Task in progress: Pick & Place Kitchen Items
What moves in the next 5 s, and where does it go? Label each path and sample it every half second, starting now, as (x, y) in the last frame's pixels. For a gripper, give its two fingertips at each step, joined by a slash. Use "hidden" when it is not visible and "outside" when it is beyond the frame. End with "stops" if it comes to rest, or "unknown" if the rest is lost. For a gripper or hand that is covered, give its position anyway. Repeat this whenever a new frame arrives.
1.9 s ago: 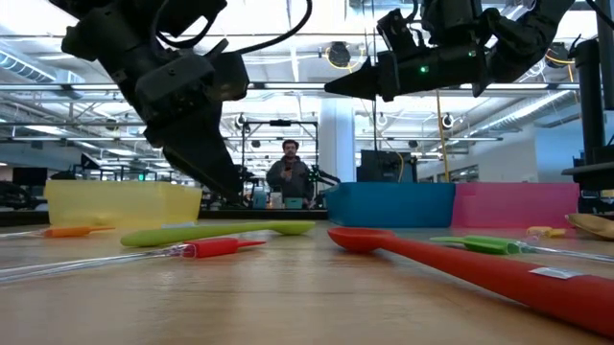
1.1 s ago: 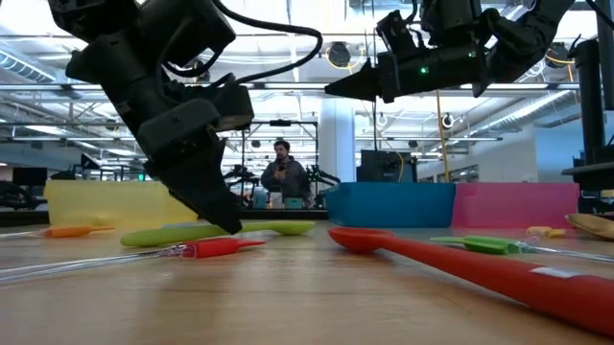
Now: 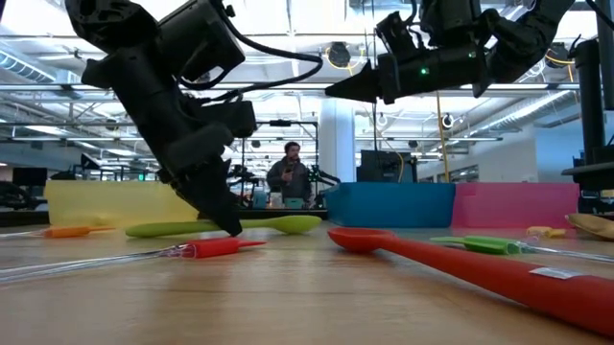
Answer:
green plastic spoon: (224, 226) (254, 188) (283, 149) (313, 111) (307, 114) (303, 116) (305, 118) (307, 120) (347, 118) (382, 146) (376, 162)
robot's left gripper: (237, 233)/(238, 233) (271, 195)/(273, 196) (307, 135)/(310, 136) (318, 111)/(320, 112) (312, 109)/(315, 110) (307, 115)/(310, 116) (309, 115)/(313, 116) (310, 120)/(315, 122) (303, 133)/(314, 135) (302, 137)/(314, 137) (301, 140)/(313, 140)
robot's right gripper: (327, 90)/(330, 90) (332, 110)/(334, 112) (343, 135)/(348, 141) (337, 112)/(343, 121) (316, 105)/(322, 114) (307, 99)/(314, 108) (310, 102)/(311, 103) (311, 107)/(312, 108) (344, 107)/(345, 108) (376, 135)/(377, 136) (370, 166)/(371, 167)

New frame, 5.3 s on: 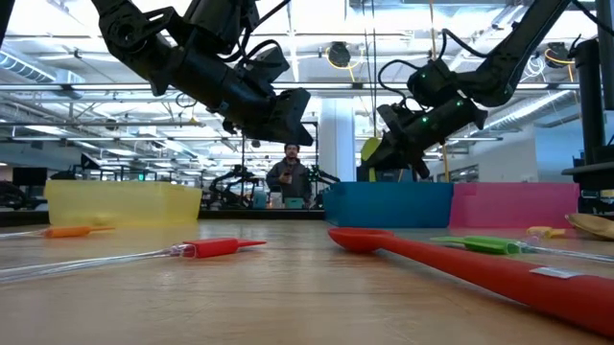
robot's right gripper: (371, 167)/(373, 169) (367, 160)/(368, 161) (381, 175)/(385, 177) (386, 181)/(394, 185) (362, 158)/(369, 162) (338, 142)/(342, 148) (337, 141)/(339, 148) (438, 200)/(438, 205) (594, 176)/(602, 185) outside outside

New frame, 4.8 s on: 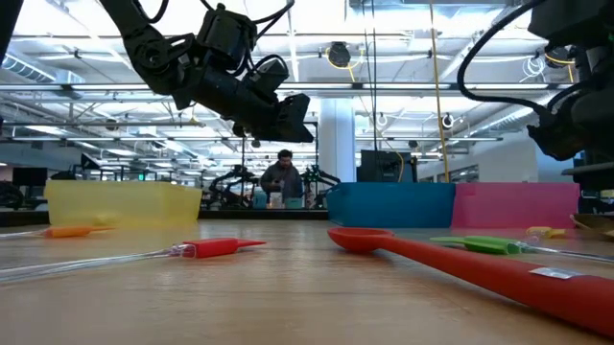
wooden spoon: (599, 226) (599, 226) (599, 226) (599, 226) (599, 226) (590, 225) (530, 173) (469, 161) (407, 148) (399, 163) (395, 191)
robot's left gripper: (303, 138)/(313, 138) (307, 135)/(317, 134) (308, 135)/(318, 134) (308, 135)/(318, 134) (308, 135)/(318, 133) (308, 135)/(318, 134) (309, 141)/(319, 138) (316, 139)/(326, 135) stops
robot's right gripper: outside outside outside outside outside outside (505, 160)/(505, 161) (393, 93)/(394, 93) (391, 129)/(391, 130) (393, 166)/(394, 166) (401, 185)/(401, 186)

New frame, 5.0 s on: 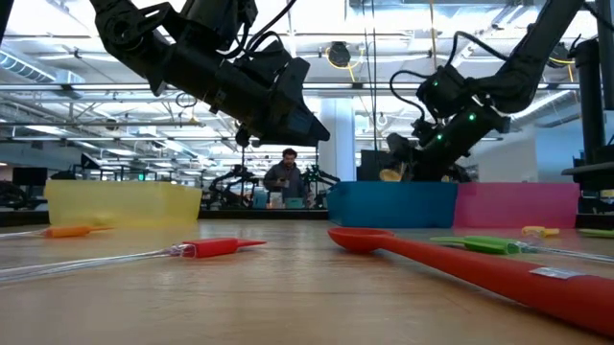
robot's left gripper: (319, 142)/(329, 136) (317, 143)/(327, 138) (316, 142)/(326, 139) (312, 150)/(322, 147) (314, 153)/(324, 149) (314, 152)/(324, 148) (313, 149)/(322, 149) (323, 139)/(330, 136) (310, 175)/(315, 174) (295, 196)/(295, 197) (285, 202)/(280, 204)
robot's right gripper: (401, 185)/(401, 186) (397, 184)/(401, 186) (381, 167)/(388, 170) (350, 115)/(354, 118) (340, 96)/(343, 104) (341, 96)/(343, 105) (348, 60)/(346, 76) (336, 39)/(340, 60) (290, 87)/(312, 118) (386, 157)/(419, 182) (387, 182)/(418, 204)

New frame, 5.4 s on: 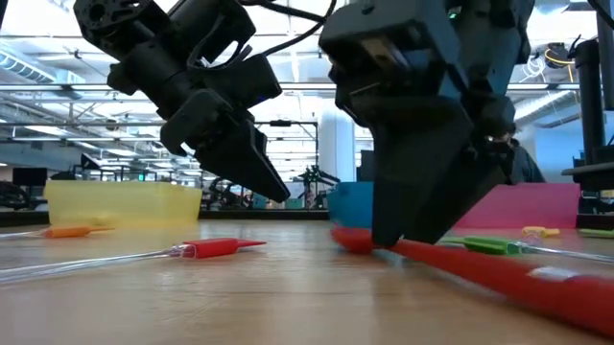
red plastic spoon: (486, 273) (466, 240) (445, 206) (398, 139) (382, 147) (379, 179) hidden hidden hidden hidden hidden
robot's left gripper: (288, 198)/(284, 199) (290, 196)/(286, 198) (288, 198)/(284, 200) (290, 196)/(285, 198) (285, 202)/(281, 206) (269, 216)/(267, 220) (269, 215)/(269, 219) (279, 207)/(279, 211) (286, 201)/(285, 205) (273, 212)/(273, 216) (254, 223)/(260, 221)
robot's right gripper: (390, 247)/(415, 255) (388, 253)/(395, 253) (377, 228)/(381, 229) (375, 120)/(377, 120) (362, 124)/(364, 124) (373, 177)/(376, 177) (380, 195)/(383, 195) (375, 194)/(383, 194) (352, 178)/(363, 179) (307, 112)/(317, 114) (294, 93)/(303, 96)

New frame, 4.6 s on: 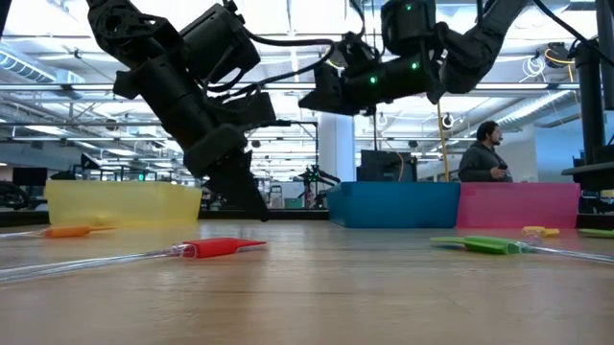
orange brush with clear handle: (54, 232) (54, 232) (54, 232) (54, 232) (54, 232) (54, 232) (54, 232) (54, 231) (55, 230) (68, 228) (110, 196)
robot's left gripper: (267, 216)/(269, 219) (253, 222)/(260, 218) (221, 213)/(229, 209) (103, 185)/(109, 186) (63, 185)/(66, 189) (81, 188)/(79, 189) (86, 189)/(85, 190) (71, 235)/(75, 238) (80, 240)/(82, 241) (94, 237)/(95, 237) (190, 181)/(191, 179)
robot's right gripper: (303, 104)/(312, 106) (291, 89)/(300, 93) (287, 94)/(294, 102) (305, 101)/(308, 109) (316, 98)/(317, 109) (317, 97)/(318, 109) (317, 97)/(318, 109) (316, 97)/(318, 109) (317, 100)/(319, 112) (317, 99)/(319, 112) (308, 99)/(311, 110)

